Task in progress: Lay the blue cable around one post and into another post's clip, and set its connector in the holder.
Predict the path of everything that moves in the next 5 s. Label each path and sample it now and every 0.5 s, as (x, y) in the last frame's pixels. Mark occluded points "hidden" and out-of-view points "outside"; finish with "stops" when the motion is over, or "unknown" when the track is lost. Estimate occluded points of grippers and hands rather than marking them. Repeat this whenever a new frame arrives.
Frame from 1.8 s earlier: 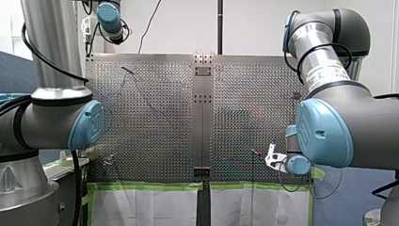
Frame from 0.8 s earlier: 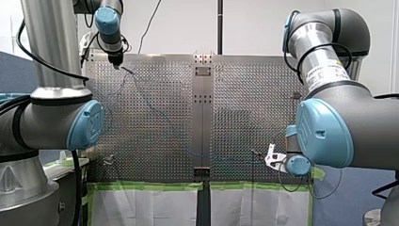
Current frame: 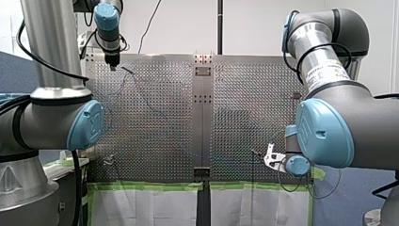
robot's left gripper: (114, 64) (111, 64) (113, 63) (122, 67) (137, 85) (149, 110) (161, 113) (179, 118) (201, 115) (220, 113) (230, 124)

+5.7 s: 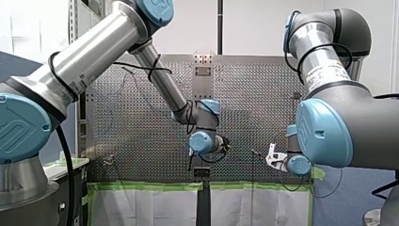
robot's left gripper: (227, 145) (223, 165) (221, 180) (217, 189) (220, 168) (219, 162) (218, 162) (220, 168) (221, 167) (227, 151) (225, 157)

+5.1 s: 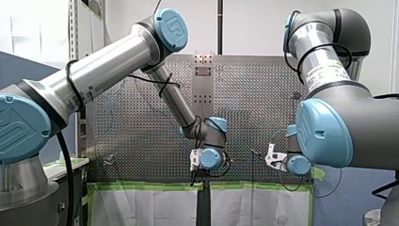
blue cable: (166, 120) (166, 120) (166, 120) (166, 120) (166, 120) (166, 120) (167, 120) (169, 119) (172, 119) (174, 119) (176, 119)
robot's left gripper: (224, 159) (225, 157) (226, 159) (225, 158) (225, 158) (225, 158) (228, 158) (233, 156) (236, 153) (242, 153) (247, 152)
robot's right gripper: (287, 162) (287, 162) (286, 163) (286, 163) (286, 163) (287, 162) (287, 162) (290, 162) (294, 161) (298, 158) (299, 156)

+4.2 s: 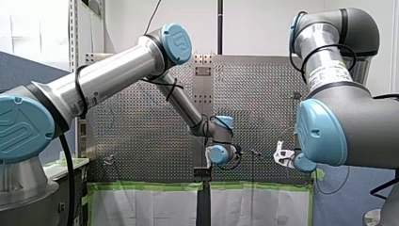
robot's left gripper: (239, 152) (244, 152) (249, 151) (254, 156) (256, 159) (254, 158) (252, 163) (249, 159) (249, 164) (248, 161) (247, 158)
robot's right gripper: (296, 160) (299, 157) (300, 155) (306, 154) (310, 152) (305, 151) (304, 151) (305, 151) (303, 151) (303, 152) (302, 160)

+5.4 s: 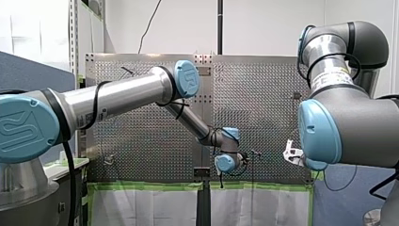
robot's left gripper: (246, 158) (246, 158) (245, 158) (243, 161) (248, 154) (248, 162) (250, 158) (251, 157) (251, 158) (246, 154) (239, 139)

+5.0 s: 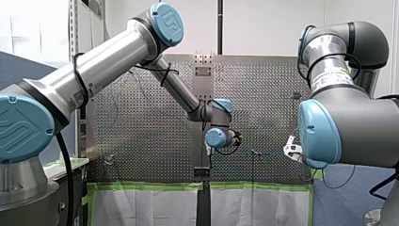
blue cable: (177, 121) (177, 121) (177, 121) (176, 121) (176, 121) (176, 121) (176, 121) (178, 119) (180, 115) (182, 113) (184, 111)
robot's left gripper: (239, 139) (229, 125) (223, 113) (214, 105) (207, 100) (199, 94) (192, 103) (184, 117) (175, 131) (164, 144) (163, 146)
robot's right gripper: (300, 154) (299, 154) (297, 154) (297, 154) (296, 154) (295, 154) (297, 154) (299, 143) (291, 127) (279, 114) (278, 106)

